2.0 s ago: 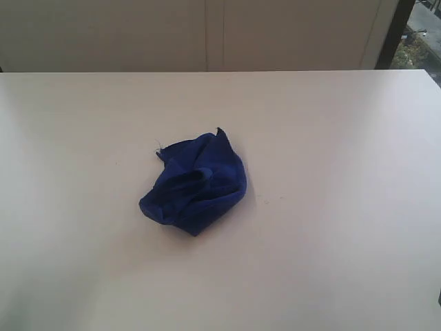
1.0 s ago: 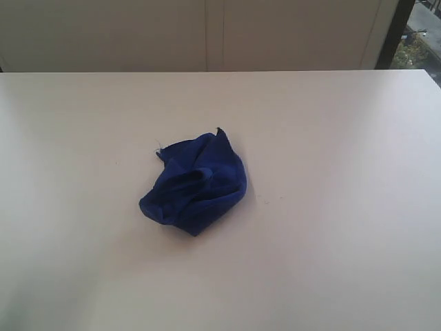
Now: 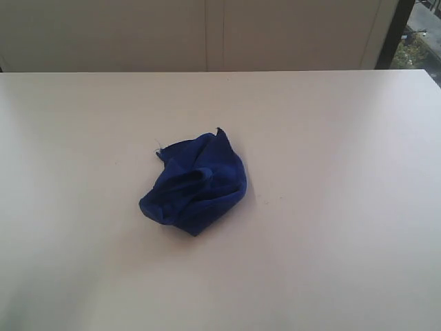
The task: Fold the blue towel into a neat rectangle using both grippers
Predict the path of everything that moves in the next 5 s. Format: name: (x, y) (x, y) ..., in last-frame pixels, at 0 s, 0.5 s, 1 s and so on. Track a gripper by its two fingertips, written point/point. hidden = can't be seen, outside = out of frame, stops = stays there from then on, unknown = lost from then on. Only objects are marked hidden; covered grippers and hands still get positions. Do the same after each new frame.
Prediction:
blue towel: (197, 183) (197, 183) (197, 183) (197, 183) (197, 183) (197, 183) (197, 183) (197, 183) (209, 176) stops
robot's right gripper: outside outside outside (430, 122)/(430, 122) (342, 87)/(342, 87) (236, 112)/(237, 112) (211, 134)/(228, 133) (220, 136)/(221, 135) (242, 118)/(243, 118) (245, 129)/(246, 128) (244, 126)/(245, 126)

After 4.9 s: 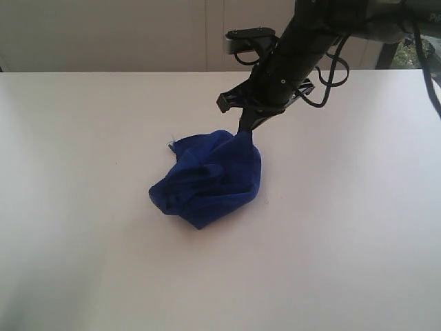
blue towel: (210, 178) (210, 177) (210, 176) (210, 175) (211, 174) (211, 173) (212, 172) (212, 172) (212, 172) (213, 172) (210, 162)
robot's left gripper: outside outside outside outside (17, 158)/(20, 158) (125, 123)/(126, 122) (161, 130)/(178, 128) (169, 139)/(187, 136) (177, 146)/(193, 144) (184, 147)/(186, 147) (148, 111)/(150, 111)
robot's right gripper: (244, 126)/(245, 126) (243, 123)/(244, 122) (242, 117)/(243, 117) (242, 114)/(242, 114) (241, 112)/(242, 112) (240, 109)/(240, 109) (240, 109)/(240, 109) (240, 109)/(240, 109) (240, 109)/(240, 109) (240, 109)/(240, 109) (252, 111)/(253, 111)

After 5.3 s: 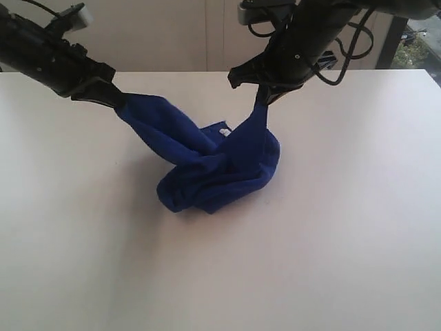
blue towel: (208, 156) (191, 170) (208, 177) (231, 189) (216, 201) (224, 201) (244, 195) (243, 194) (243, 194) (243, 194) (235, 192)
robot's left gripper: (122, 105)/(124, 104) (73, 96)/(76, 97) outside outside (16, 199)/(20, 199) (67, 211)/(70, 210) (76, 196)/(100, 191) (77, 115)/(107, 110) (66, 142)/(94, 140) (71, 155)/(98, 157) (73, 159)/(97, 161)
robot's right gripper: (262, 100)/(262, 100) (287, 79)/(288, 79) (362, 70)/(363, 69) (399, 88)/(400, 88) (369, 91)/(369, 91) (405, 97)/(406, 97) (423, 91)/(424, 91) (420, 90)/(421, 90) (416, 89)/(417, 89) stops

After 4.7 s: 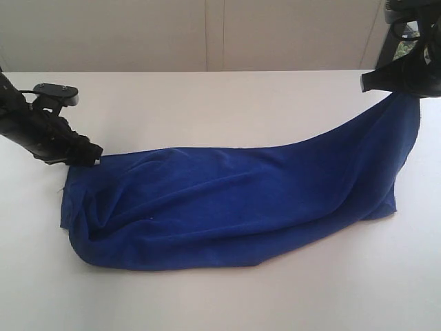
blue towel: (243, 194) (230, 191) (218, 187) (209, 178) (215, 168) (219, 219) (221, 258) (219, 259) (219, 243) (221, 220) (222, 213)
robot's left gripper: (72, 160)/(98, 162) (82, 159)/(86, 160) (78, 144)/(82, 144) (51, 88)/(56, 89) outside outside outside (17, 167)/(23, 167) (33, 146)/(38, 145) (55, 132)/(59, 131) (69, 126)/(73, 125)
robot's right gripper: (415, 89)/(416, 89) (415, 89)/(416, 89) (414, 90)/(415, 90) outside outside outside outside (404, 140)/(405, 140) (398, 130)/(399, 130) (394, 120)/(395, 120) (391, 114)/(391, 114)

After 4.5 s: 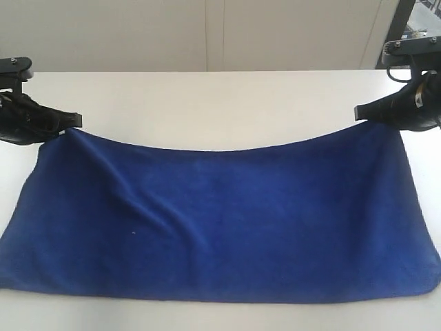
blue towel: (221, 220) (222, 213) (223, 205) stops
robot's left gripper: (55, 132)/(59, 131) (69, 126)/(73, 125) (73, 133)/(77, 132) (59, 131)/(90, 127) (73, 123)/(77, 123) (81, 156)/(83, 156) (79, 160)/(81, 160) (76, 161)/(79, 161) (80, 132)/(82, 132) (68, 157)/(70, 157) (64, 191)/(66, 190)
robot's right gripper: (394, 120)/(395, 120) (391, 114)/(391, 114) (386, 117)/(386, 117) (375, 116)/(398, 116) (392, 136)/(394, 137) (379, 141)/(380, 141) (377, 152)/(378, 152) (382, 150)/(382, 150) (413, 124)/(413, 124) (428, 174)/(428, 174) (428, 230)/(428, 230)

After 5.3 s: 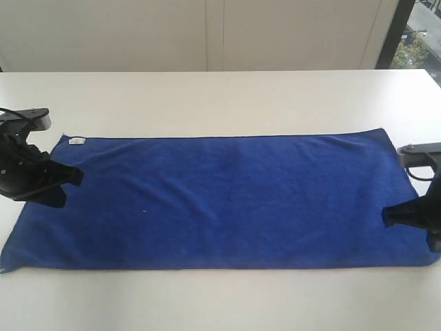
robot's left gripper: (60, 202)/(63, 202) (60, 202)/(62, 202) (60, 202)/(62, 201) (53, 175)/(56, 175) outside outside outside stops
robot's right gripper: (434, 250)/(434, 250) (438, 268)/(438, 268) outside (431, 196)/(431, 196) (422, 161)/(422, 161) (422, 180)/(422, 180) (408, 170)/(425, 172) (396, 163)/(418, 162) (392, 179)/(414, 178) (393, 189)/(414, 187) (400, 189)/(405, 189)

